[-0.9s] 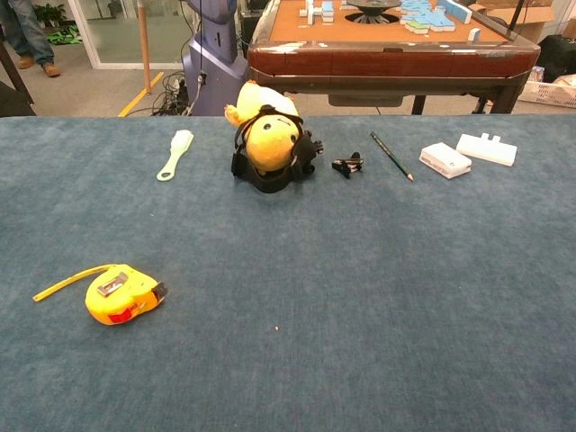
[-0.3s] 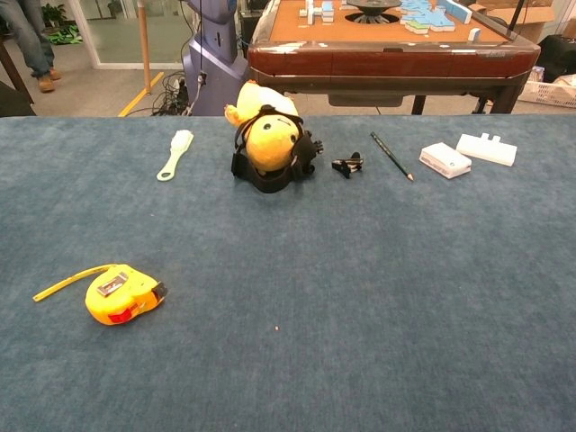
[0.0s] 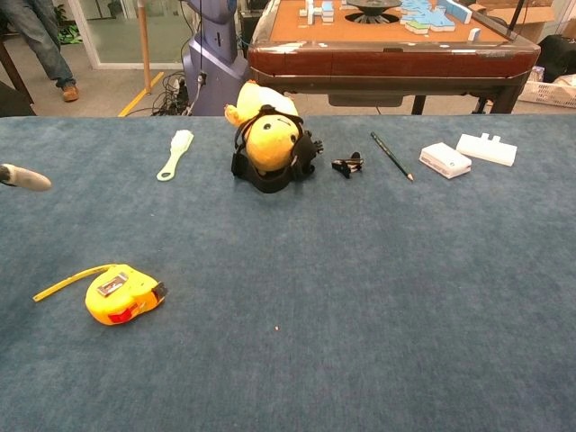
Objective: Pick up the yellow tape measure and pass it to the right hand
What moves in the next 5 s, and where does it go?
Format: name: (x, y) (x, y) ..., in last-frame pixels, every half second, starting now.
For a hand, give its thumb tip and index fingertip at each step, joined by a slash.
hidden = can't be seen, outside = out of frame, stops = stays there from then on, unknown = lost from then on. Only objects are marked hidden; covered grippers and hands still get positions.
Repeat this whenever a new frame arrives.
yellow tape measure: (124, 294) (124, 294) (124, 294) (123, 295) (125, 289) (133, 228) (181, 179) (200, 175) (213, 158) (224, 157) (229, 161)
left robot hand: (0, 257)/(50, 185) (85, 308)/(149, 241) (90, 319)/(152, 259) (94, 321)/(146, 272) (101, 315)/(142, 265) (113, 256)/(144, 203) (164, 210)/(189, 152) (185, 204)/(206, 149) (202, 187)/(219, 135) (211, 188)/(228, 132) (216, 191)/(233, 134)
right robot hand: outside outside outside outside outside outside (443, 155)/(401, 117) (358, 129)/(340, 112) (290, 128)/(277, 111) (272, 136)/(261, 119) (265, 149)/(255, 127)

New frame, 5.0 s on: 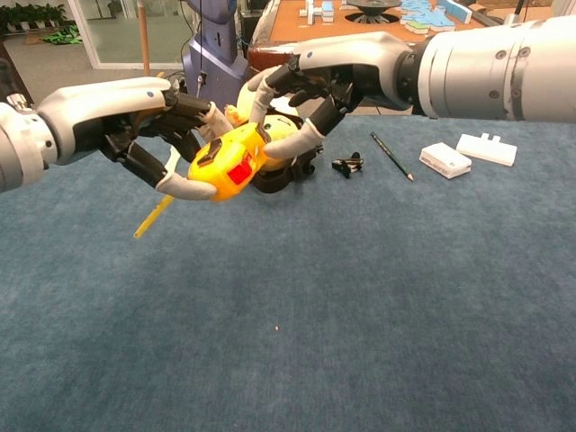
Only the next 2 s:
yellow tape measure: (229, 161) (227, 162) (216, 166) (186, 180) (161, 191)
left robot hand: (216, 191)/(233, 134) (213, 191)/(229, 136) (202, 194)/(219, 141) (170, 207)/(188, 156) (145, 217)/(164, 168)
right robot hand: (265, 149)/(255, 127) (269, 144)/(265, 133) (284, 124)/(284, 117) (366, 74)/(361, 67) (431, 34)/(423, 27)

